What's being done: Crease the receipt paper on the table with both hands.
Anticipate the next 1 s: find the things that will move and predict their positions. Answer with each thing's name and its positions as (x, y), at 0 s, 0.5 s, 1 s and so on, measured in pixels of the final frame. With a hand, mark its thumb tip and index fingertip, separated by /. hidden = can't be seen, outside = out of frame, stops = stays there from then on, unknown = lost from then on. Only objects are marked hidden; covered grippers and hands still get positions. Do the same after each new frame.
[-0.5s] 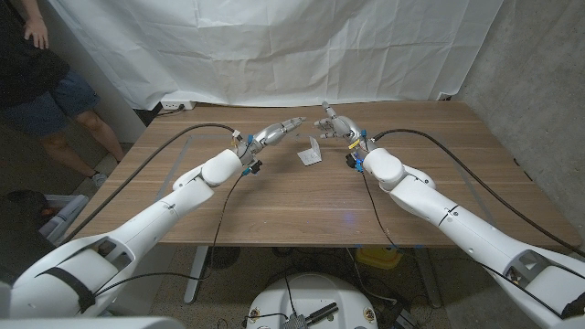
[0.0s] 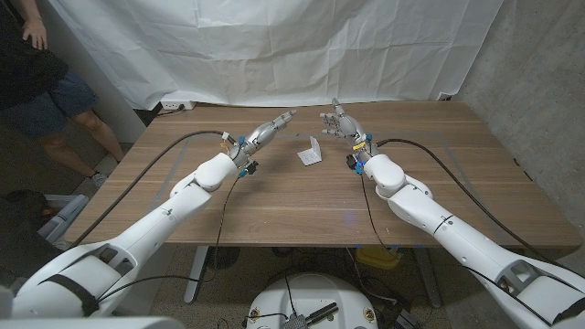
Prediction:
left robot hand: (273, 123)/(296, 111) (266, 124)/(287, 107) (261, 121)/(284, 103)
right robot hand: (334, 99)/(320, 115) (344, 97)/(325, 110) (351, 95)/(331, 107)

